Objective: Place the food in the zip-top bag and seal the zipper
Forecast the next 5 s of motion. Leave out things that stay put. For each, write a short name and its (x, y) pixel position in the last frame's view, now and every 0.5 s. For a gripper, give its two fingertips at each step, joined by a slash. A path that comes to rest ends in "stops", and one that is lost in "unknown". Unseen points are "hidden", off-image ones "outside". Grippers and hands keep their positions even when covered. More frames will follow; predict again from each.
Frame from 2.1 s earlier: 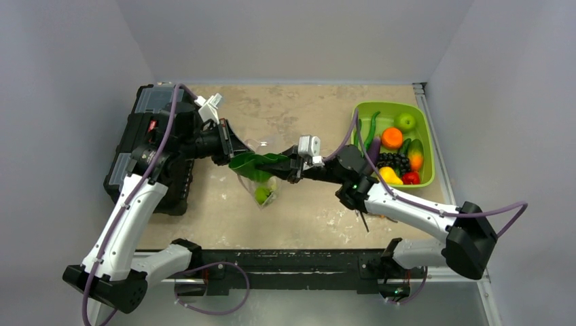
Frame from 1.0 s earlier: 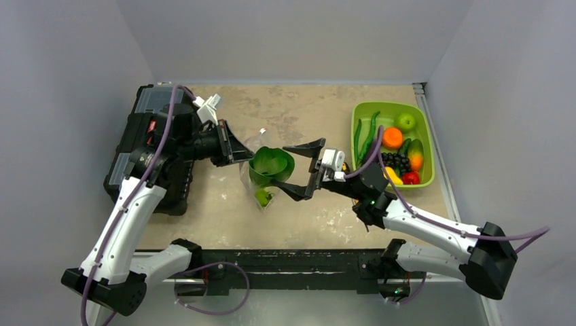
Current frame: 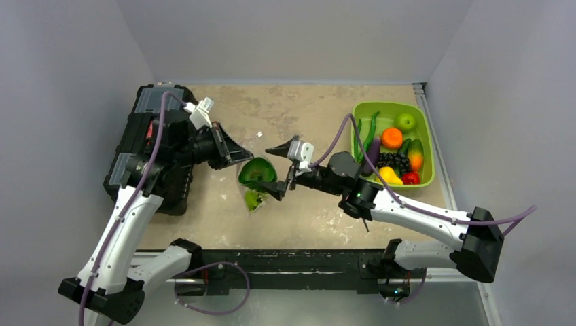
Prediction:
clear zip-top bag: (256, 175) (260, 173) (246, 179) (250, 176) (255, 174) (252, 175) (255, 174) (254, 174) (252, 174) (239, 170) (241, 173)
leafy green bok choy: (257, 176) (261, 177) (248, 186) (253, 182) (256, 178) (252, 179) (255, 179) (254, 180) (253, 180) (241, 178) (241, 182)
pale green onion stalks: (253, 198) (261, 197) (243, 204) (250, 200) (256, 195) (252, 197) (255, 196) (256, 197) (255, 198) (249, 195) (249, 197)
robot's left gripper: (253, 155)/(253, 155) (254, 157)/(254, 157) (246, 158)/(246, 158) (244, 156)/(244, 156) (249, 158)/(249, 158) (250, 154)/(250, 154) (252, 155)/(252, 155) (250, 157)/(250, 157) (250, 157)/(250, 157) (229, 156)/(229, 156) (233, 154)/(233, 154)
robot's right gripper: (255, 181)/(265, 153) (255, 164)/(273, 140) (253, 172)/(271, 154) (263, 176)/(271, 169) (249, 168)/(266, 160) (259, 169)/(279, 155) (267, 166)/(270, 165) (261, 167)/(267, 163) (268, 169)/(270, 168) (244, 155)/(244, 155) (244, 159)/(244, 159)

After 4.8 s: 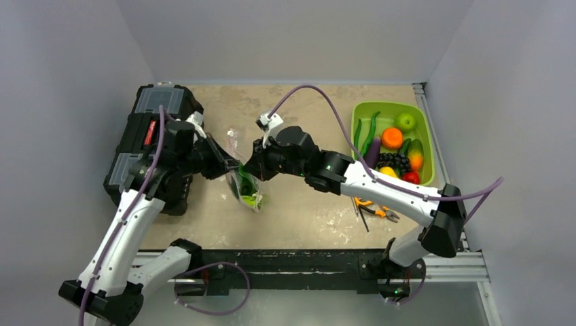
clear zip-top bag: (244, 176) (235, 168) (236, 174) (240, 173) (247, 172) (244, 174) (244, 174) (244, 174) (245, 176) (246, 177) (247, 184)
curved green chili pepper: (357, 138) (357, 138) (357, 138) (357, 138) (357, 138) (357, 138) (357, 138) (357, 138) (357, 138) (361, 136) (338, 132)
long green chili pepper: (370, 131) (370, 131) (370, 131) (370, 131) (370, 131) (370, 131) (370, 131) (369, 136) (369, 138) (376, 121) (369, 142)
robot's left gripper: (240, 164)/(240, 164) (223, 157)/(223, 157) (209, 150)/(209, 150) (252, 150)/(252, 150) (262, 145)/(262, 145) (260, 149)/(260, 149) (261, 150)/(261, 150) (264, 152)/(264, 152) (266, 155)/(266, 155) (270, 158)/(270, 158) (273, 167)/(273, 167)
robot's right gripper: (245, 167)/(245, 167) (243, 152)/(243, 152) (229, 168)/(229, 168) (269, 172)/(271, 172) (300, 142)/(322, 140) (372, 136)/(393, 147) (369, 134)/(383, 141) (368, 119)/(377, 122) (374, 122)/(376, 122) (392, 91)/(393, 91) (344, 98)/(345, 97)

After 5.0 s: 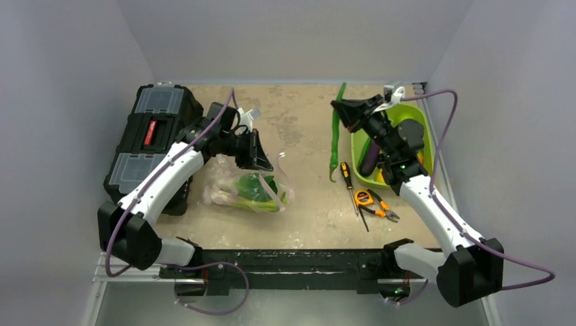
clear zip-top bag: (248, 185) (259, 186) (269, 187) (272, 188) (267, 187) (265, 181) (265, 176) (262, 177) (258, 180) (251, 176) (249, 173)
leafy green bok choy: (247, 186) (258, 189) (270, 189) (273, 190) (267, 193) (266, 188) (267, 184) (262, 184) (254, 185) (251, 182) (250, 179)
pale green onion stalks: (248, 203) (259, 204) (268, 204) (270, 205) (261, 209) (265, 201) (269, 195) (265, 195) (259, 195) (257, 193) (258, 191)
curved green chili pepper: (336, 131) (307, 141) (285, 148) (271, 157) (269, 169) (269, 164) (268, 160) (260, 167) (249, 177) (245, 175) (243, 172)
robot's left gripper: (273, 168)/(273, 168) (273, 158)/(273, 158) (273, 158)/(273, 158) (270, 161)/(270, 161) (268, 165)/(268, 165) (264, 157)/(264, 157) (262, 152)/(262, 152) (245, 152)/(245, 152) (238, 163)/(238, 163) (232, 162)/(232, 162) (230, 159)/(230, 159)
robot's right gripper: (335, 101)/(336, 100) (304, 123)/(304, 121) (283, 140)/(283, 138) (255, 153)/(254, 151) (264, 173)/(263, 156) (279, 148)/(295, 129) (275, 169)/(287, 166) (269, 163)/(269, 163) (254, 160)/(254, 160) (249, 170)/(264, 154) (269, 210)/(273, 202)

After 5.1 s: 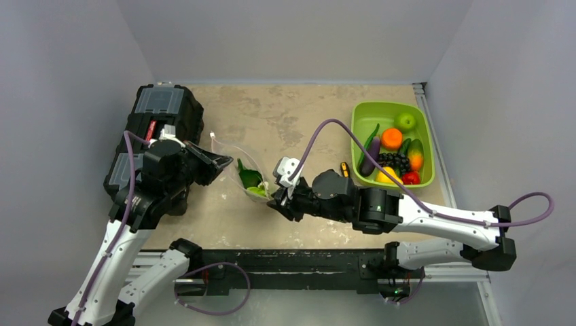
clear zip-top bag: (248, 172) (246, 174) (242, 185) (238, 181) (237, 176) (235, 166) (235, 171) (240, 176) (239, 176) stops
leafy green bok choy: (250, 178) (247, 181) (242, 194) (240, 189) (237, 184) (233, 174) (234, 180) (237, 184) (238, 185) stops
pale green onion stalks: (258, 190) (255, 190) (253, 195) (251, 190) (250, 185) (247, 174) (246, 176) (248, 181) stops
curved green chili pepper: (243, 171) (241, 172) (234, 181) (232, 178) (230, 173) (227, 163) (228, 169) (232, 174) (233, 177) stops
robot's left gripper: (230, 158)/(230, 158) (228, 158)/(228, 158) (216, 170)/(222, 159) (196, 178)/(207, 159) (194, 180)/(204, 161) (195, 176)/(205, 160) (196, 176)/(206, 161) (204, 163)/(209, 143) (218, 163)/(221, 150) (221, 156)/(221, 156) (223, 160)/(223, 160)
robot's right gripper: (268, 203)/(270, 198) (266, 194)/(266, 194) (248, 167)/(248, 167) (242, 159)/(242, 159) (239, 153)/(239, 153) (234, 143)/(234, 143) (237, 144)/(237, 144) (238, 150)/(238, 150) (239, 152)/(239, 152) (241, 158)/(241, 158) (237, 171)/(244, 155)

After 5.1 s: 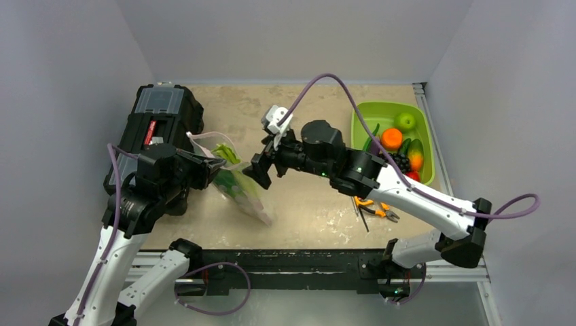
long green chili pepper: (368, 144) (368, 144) (368, 144) (368, 144) (368, 144) (352, 128) (324, 99) (267, 114) (226, 132) (224, 147) (225, 160)
robot's right gripper: (244, 169)/(261, 142) (354, 102)/(384, 106) (368, 128)/(382, 136) (368, 129)/(375, 132) (371, 132)/(371, 132) (383, 92)/(384, 92) (325, 77)/(326, 77) (268, 96)/(268, 95) (216, 120)/(216, 120) (221, 144)/(222, 141) (242, 164)/(249, 142)

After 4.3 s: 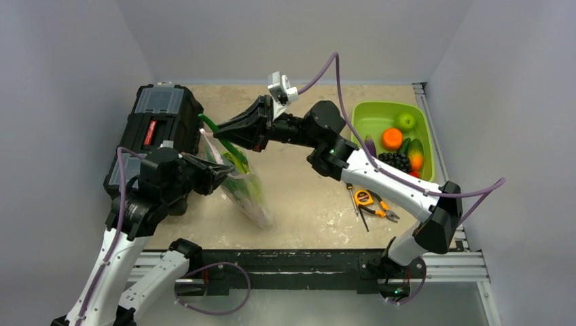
clear zip-top bag: (238, 177) (238, 177) (238, 177) (237, 179) (248, 173) (260, 172) (263, 172) (264, 172) (265, 172) (267, 167) (270, 157)
leafy green bok choy: (240, 190) (241, 191) (241, 192) (239, 191) (244, 180) (256, 175) (259, 175) (260, 175) (261, 175) (262, 170) (262, 162)
pale green onion stalks: (248, 184) (248, 184) (248, 184) (246, 184) (256, 178) (267, 177) (271, 177) (271, 177) (272, 177) (275, 170) (280, 155)
curved green chili pepper: (236, 182) (236, 183) (237, 184) (235, 184) (244, 174) (257, 169) (260, 168) (261, 168) (262, 168) (265, 165) (269, 159)
long green chili pepper: (224, 142) (225, 155) (225, 168) (226, 176) (255, 176) (271, 177) (274, 177) (275, 177) (276, 177) (280, 171) (286, 160)
robot's left gripper: (233, 168)/(233, 168) (233, 166)/(233, 166) (233, 166)/(233, 166) (230, 167)/(230, 167) (199, 164)/(217, 157) (212, 157)/(235, 162) (221, 127)/(229, 126) (243, 118)/(244, 119) (254, 125)/(253, 128) (252, 129)/(252, 129) (243, 136)/(243, 136)
robot's right gripper: (215, 132)/(215, 131) (236, 162)/(240, 140) (247, 186)/(259, 168) (251, 171)/(252, 170) (270, 157)/(270, 157) (278, 157)/(278, 157) (281, 160)/(281, 160) (281, 161)/(281, 161) (281, 162)/(281, 162) (285, 161)/(285, 161) (301, 152)/(317, 137)

